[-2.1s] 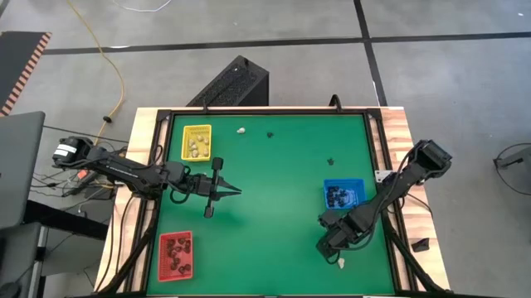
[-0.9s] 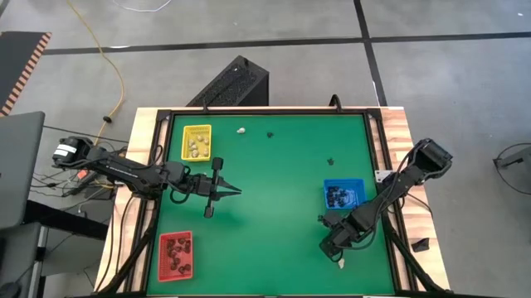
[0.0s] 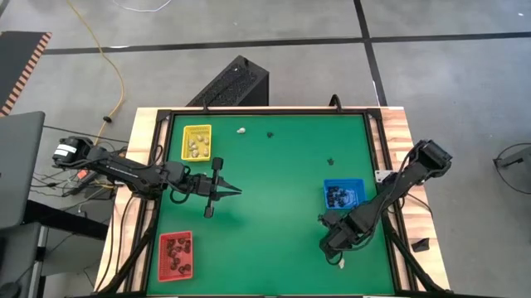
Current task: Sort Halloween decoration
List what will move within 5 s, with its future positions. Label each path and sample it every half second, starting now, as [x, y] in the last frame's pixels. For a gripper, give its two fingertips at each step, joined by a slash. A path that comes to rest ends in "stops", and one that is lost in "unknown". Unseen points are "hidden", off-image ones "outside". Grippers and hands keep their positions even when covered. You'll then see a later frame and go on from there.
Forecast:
robot's right gripper: [339, 239]/[339, 238] [333, 240]/[340, 235] [330, 239]/[339, 233] [331, 238]/[342, 236] [328, 242]/[338, 240] [333, 243]/[338, 242] [337, 235]/[338, 235] [327, 255]/[335, 251] [328, 260]/[339, 256] [326, 260]/[335, 256] [327, 258]/[333, 255]

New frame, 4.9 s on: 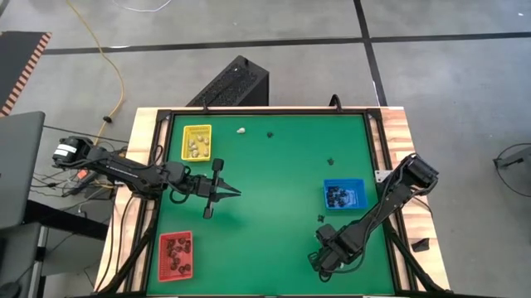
robot's right gripper: [327, 258]/[332, 256] [320, 253]/[325, 251] [311, 250]/[323, 245] [312, 252]/[322, 247] [314, 253]/[321, 250] [318, 245]/[325, 240] [330, 203]/[336, 197] [337, 193]/[348, 184] [321, 158]/[334, 153] [324, 163]/[337, 160] [323, 163]/[336, 161]

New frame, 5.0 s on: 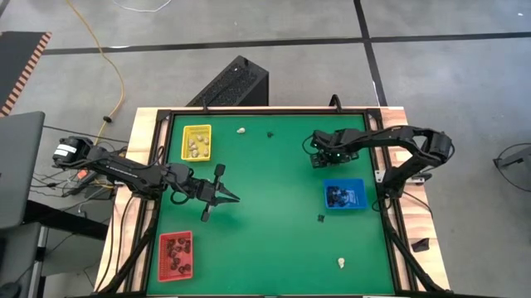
robot's right gripper: [323, 163]/[336, 161] [326, 163]/[336, 162] [329, 164]/[335, 163] [326, 161]/[332, 160] [325, 161]/[333, 160] [322, 160]/[335, 159] [323, 164]/[336, 164] [327, 166]/[331, 166] [318, 160]/[321, 160] [320, 164]/[325, 163] [314, 169]/[325, 168]

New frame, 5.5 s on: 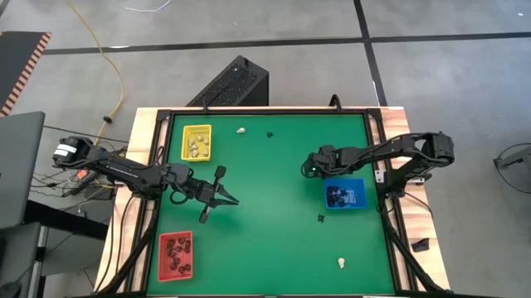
white ghost figurine: [341, 263] [341, 263] [341, 263] [341, 263] hidden hidden hidden hidden [288, 230] [245, 186] [202, 142]
robot's left gripper: [238, 203]/[238, 204] [238, 203]/[238, 204] [238, 203]/[238, 204] [238, 203]/[238, 204] [239, 201]/[239, 202] [239, 201]/[239, 202] [239, 201]/[239, 202] [239, 202]/[238, 202] [238, 202]/[238, 203] [226, 174]/[227, 175] [214, 168]/[214, 169]
robot's right gripper: [317, 169]/[326, 168] [317, 168]/[320, 167] [305, 176]/[308, 175] [340, 195]/[345, 193] [333, 218]/[344, 212] [337, 264]/[350, 261] [335, 264]/[347, 262] [337, 263]/[339, 262] [287, 235]/[287, 234] [238, 176]/[238, 176] [206, 143]/[206, 142]

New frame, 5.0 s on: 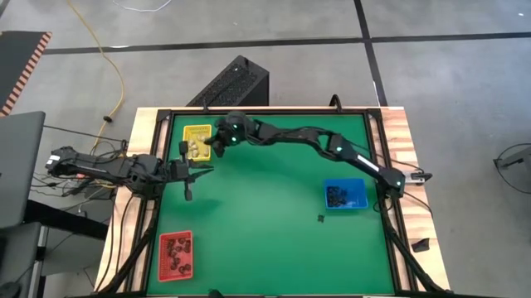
robot's left gripper: [214, 168]/[214, 169] [214, 170]/[214, 171] [236, 166]/[236, 167] [259, 138]/[260, 140] [267, 128]/[271, 134] [268, 129]/[273, 134] [274, 135]/[279, 139] [263, 140]/[267, 146] [262, 141]/[264, 148] [263, 140]/[263, 143] [262, 139]/[262, 142]
robot's right gripper: [206, 143]/[206, 142] [205, 135]/[208, 132] [269, 136]/[271, 132] [296, 158]/[297, 152] [315, 167]/[317, 162] [315, 169]/[317, 164] [309, 169]/[311, 164] stops

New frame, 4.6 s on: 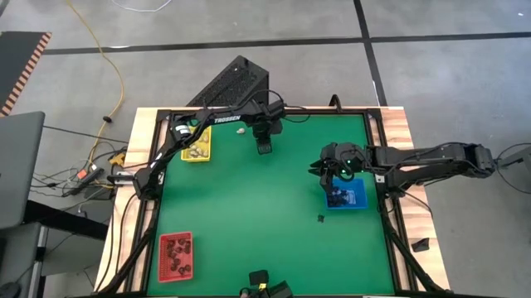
robot's left gripper: [262, 139]/[263, 143] [262, 139]/[262, 142] [283, 174]/[282, 176] [331, 187]/[330, 191] [336, 188]/[335, 195] [311, 170]/[308, 182] [242, 163]/[243, 174] [226, 164]/[227, 175] [227, 169]/[227, 180] stops
robot's right gripper: [308, 171]/[310, 166] [308, 171]/[310, 166] [313, 170]/[315, 166] [334, 162]/[335, 158] [338, 160]/[339, 156] [335, 167]/[335, 162] [312, 204]/[312, 198] [309, 229]/[311, 223] [327, 224]/[327, 216] [319, 217]/[317, 208] [291, 195]/[291, 187]

